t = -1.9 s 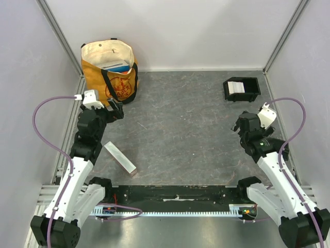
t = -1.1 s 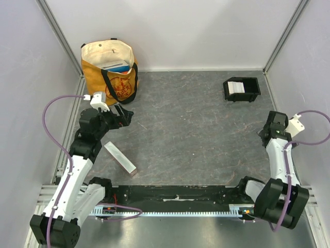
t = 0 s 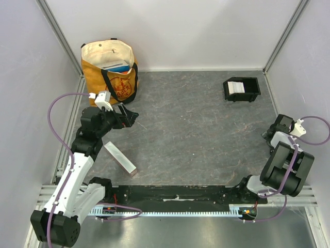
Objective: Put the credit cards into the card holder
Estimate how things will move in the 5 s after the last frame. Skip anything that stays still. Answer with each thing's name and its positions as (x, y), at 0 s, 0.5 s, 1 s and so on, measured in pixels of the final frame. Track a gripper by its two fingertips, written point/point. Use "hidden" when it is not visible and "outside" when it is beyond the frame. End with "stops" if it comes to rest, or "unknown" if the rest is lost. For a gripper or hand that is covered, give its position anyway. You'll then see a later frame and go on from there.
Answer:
black card holder wallet: hidden hidden (276, 140) (274, 142) (273, 142) (271, 141) (261, 141) (253, 142) (242, 140) (221, 134) (218, 133)
robot's left gripper: (124, 115)/(137, 114) (124, 115)/(137, 113) (124, 116)/(137, 114) (124, 116)/(137, 115) (125, 116)/(139, 115) (126, 116)/(139, 115) (126, 117)/(139, 116) (125, 118)/(139, 117) (128, 119)/(140, 117) (132, 120)/(144, 119) (137, 123)/(147, 124)
robot's right gripper: (269, 141)/(279, 154) (263, 139)/(273, 151) (239, 136)/(251, 146) (268, 133)/(280, 145) (266, 136)/(276, 146) (262, 136)/(269, 143) (220, 138)/(228, 143) (253, 132)/(266, 144) (248, 132)/(260, 143) (215, 137)/(227, 144) (227, 127)/(242, 135)

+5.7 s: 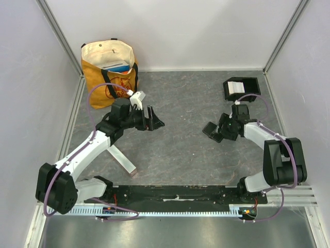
black card holder wallet: (213, 132) (192, 132) (180, 140) (177, 143) (176, 143) (176, 144) (176, 142) stops
robot's left gripper: (153, 123)/(164, 124) (153, 123)/(164, 124) (158, 131)/(168, 131) (166, 133)/(174, 134) (169, 136)/(176, 137) (170, 139)/(175, 140) (170, 139)/(174, 140) (172, 141)/(175, 141) (172, 143)/(173, 143) (173, 145)/(175, 146) (169, 142)/(178, 143)
robot's right gripper: (214, 133)/(223, 137) (197, 132)/(200, 132) (187, 140)/(190, 138) (181, 143)/(186, 139) (184, 147)/(191, 146) (175, 149)/(181, 152) (176, 147)/(180, 149) (179, 146)/(183, 147) (179, 143)/(185, 145) (184, 143)/(184, 143) (184, 141)/(184, 141)

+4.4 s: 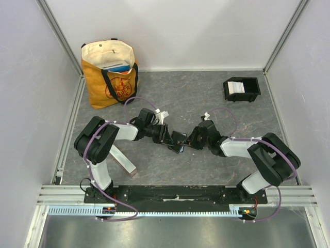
black card holder wallet: (177, 142) (177, 142) (176, 135) (174, 132) (172, 128) (171, 128) (171, 127) (171, 138) (171, 153) (170, 155) (169, 156)
robot's left gripper: (173, 145)/(175, 145) (171, 144)/(179, 145) (165, 132)/(171, 132) (168, 129)/(167, 130) (168, 133)/(167, 132) (172, 134)/(172, 134) (172, 136)/(172, 136) (173, 154)/(173, 154) (170, 160)/(174, 160) (169, 161)/(170, 161) (169, 161)/(169, 161)
robot's right gripper: (183, 143)/(184, 143) (185, 142)/(185, 142) (183, 135)/(183, 135) (180, 130)/(180, 130) (180, 128)/(180, 128) (179, 129)/(179, 129) (181, 131)/(182, 131) (185, 138)/(189, 137) (181, 153)/(186, 152) (175, 156)/(179, 154) (173, 158)/(177, 156)

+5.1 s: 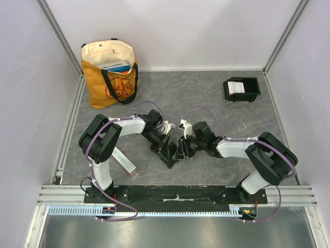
robot's left gripper: (169, 161)/(169, 161) (166, 162)/(166, 162) (165, 162)/(165, 162) (166, 159)/(166, 160) (162, 155)/(168, 156) (157, 144)/(168, 147) (151, 137)/(163, 142) stops
robot's right gripper: (173, 158)/(176, 156) (170, 162)/(172, 161) (168, 167)/(168, 167) (170, 177)/(172, 175) (186, 144)/(196, 142) (221, 102)/(234, 110) (248, 85)/(257, 96) (251, 85)/(258, 95) (252, 88)/(257, 96) (248, 92)/(252, 99) (247, 95)/(251, 100)

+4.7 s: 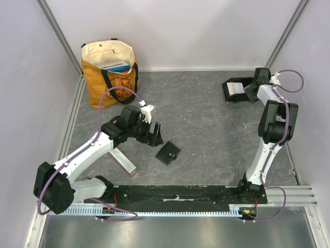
black bin with white cards: (240, 89) (237, 94) (229, 101) (218, 109) (213, 113) (213, 113) (213, 113) (213, 113) (210, 113) (205, 115) (198, 123)
robot's left gripper: (150, 137)/(162, 142) (150, 137)/(163, 142) (151, 137)/(163, 142) (151, 137)/(163, 142) (150, 145)/(163, 148) stops
robot's right gripper: (248, 94)/(252, 100) (245, 97)/(249, 102) (236, 105)/(239, 109) (221, 116)/(225, 120) (215, 122)/(218, 125) (214, 128)/(218, 132) (213, 115)/(220, 121) (214, 117)/(220, 122) (215, 119)/(218, 121) (212, 121)/(214, 122) (206, 128)/(207, 129)

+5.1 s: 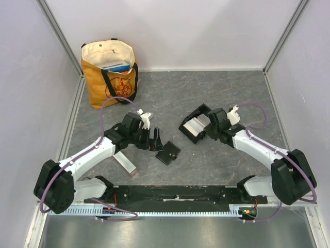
black bin with white cards: (197, 123) (194, 127) (194, 130) stops
robot's left gripper: (150, 146)/(163, 148) (152, 145)/(165, 147) (164, 139)/(171, 139) (174, 136)/(174, 136) (176, 136)/(176, 136) (177, 136)/(177, 136) (179, 134)/(179, 134) (180, 133)/(180, 133) (180, 132)/(180, 132) (178, 134)/(178, 134) (172, 133)/(176, 132)
robot's right gripper: (206, 129)/(207, 130) (198, 132)/(202, 137) (194, 119)/(207, 124) (193, 119)/(204, 118) (189, 125)/(203, 122) (187, 126)/(200, 123) (184, 129)/(195, 128) (184, 128)/(194, 127) (185, 130)/(197, 129) (185, 127)/(198, 126) (187, 120)/(200, 118)

